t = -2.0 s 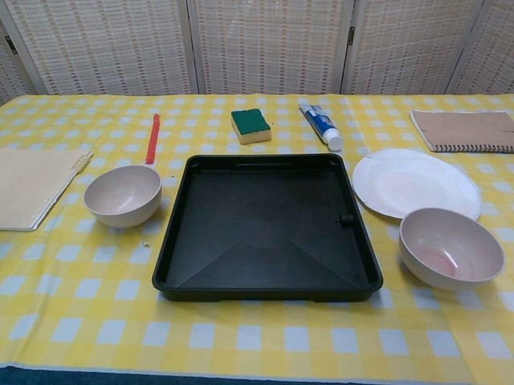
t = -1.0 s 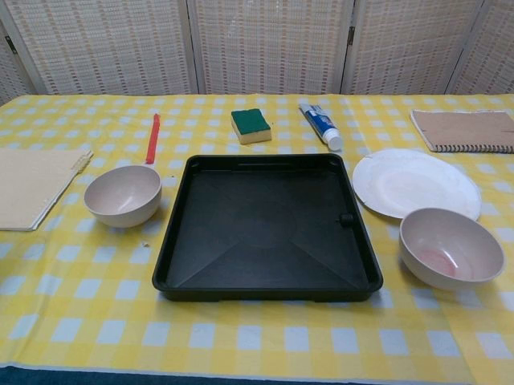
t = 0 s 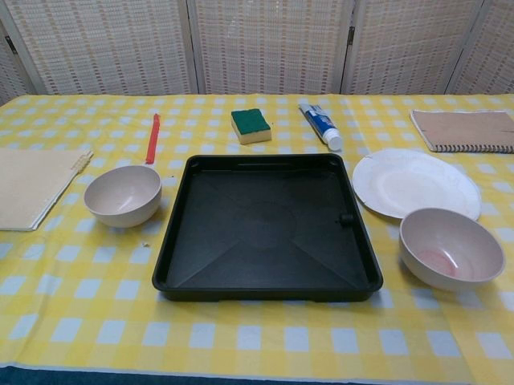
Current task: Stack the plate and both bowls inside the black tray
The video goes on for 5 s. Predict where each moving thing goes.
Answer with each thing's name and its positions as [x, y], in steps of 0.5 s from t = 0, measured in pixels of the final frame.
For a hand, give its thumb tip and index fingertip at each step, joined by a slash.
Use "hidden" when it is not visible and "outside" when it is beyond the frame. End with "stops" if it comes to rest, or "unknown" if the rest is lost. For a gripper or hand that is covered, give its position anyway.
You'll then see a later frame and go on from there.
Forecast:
white paper plate: [417, 184] [417, 184] [417, 184] [417, 184] [415, 184] [417, 177] [421, 128] [327, 167] [270, 202] [265, 209] [270, 217]
right robot hand: outside [512, 228]/[512, 205] [493, 232]/[478, 213] [484, 237]/[456, 216] [471, 229]/[451, 214] [456, 203]/[458, 197] [477, 145]/[482, 139] [383, 173]/[380, 167] [322, 207]/[317, 200] [317, 219]/[287, 196] [329, 233]/[270, 171]

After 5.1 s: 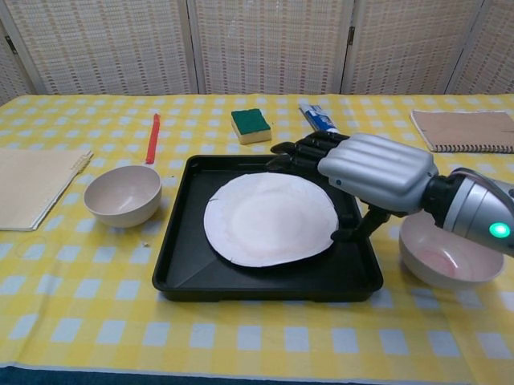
beige bowl with pink stain: [451, 249] [451, 249] [451, 249] [451, 249] [448, 244] [444, 237] [436, 209] [377, 178] [303, 185] [284, 192] [278, 196]
right robot hand: [332, 236]/[267, 166] [337, 212]/[280, 128] [468, 231]/[430, 183] [510, 254]/[503, 228] [501, 271]/[503, 255] [480, 274]/[484, 265] [469, 249]/[474, 241] [410, 213]/[413, 205] [330, 213]/[330, 205] [308, 217]/[309, 210] [306, 212]/[277, 188]

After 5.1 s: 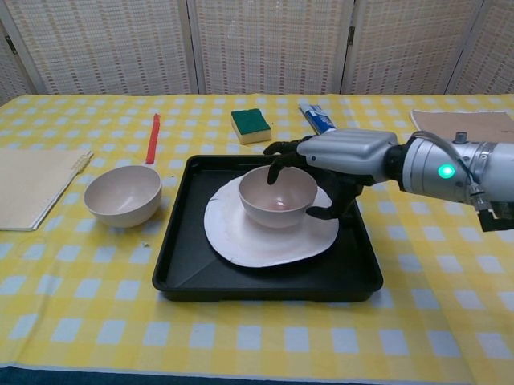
beige bowl: [123, 196] [123, 196] [123, 196] [123, 196] [123, 196] [123, 196] [123, 196] [123, 196] [124, 195] [130, 173] [144, 147]
right robot hand: [307, 211]/[270, 183] [369, 182]/[319, 115] outside outside outside outside outside outside outside outside outside
left robot hand: outside outside outside outside [7, 215]/[17, 183] [42, 212]/[71, 181] [72, 219]/[94, 194] [94, 223]/[111, 201] [105, 222]/[113, 209] [112, 204]/[111, 195] [120, 184]/[117, 175]

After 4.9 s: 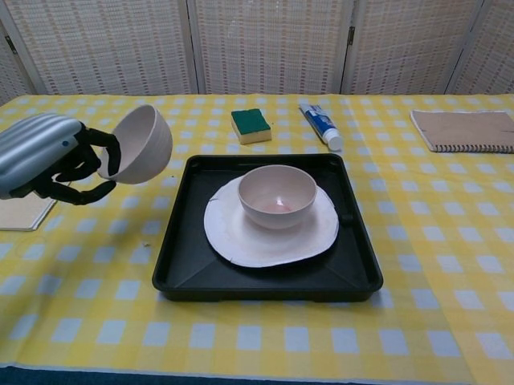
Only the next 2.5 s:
beige bowl: [137, 146] [175, 147] [219, 143] [266, 155] [275, 168] [278, 185]
left robot hand: [115, 184]/[112, 174] [145, 183]/[143, 177] [189, 178]/[189, 171] [236, 187]/[236, 180] [245, 196]/[246, 190] [249, 201]/[264, 187]

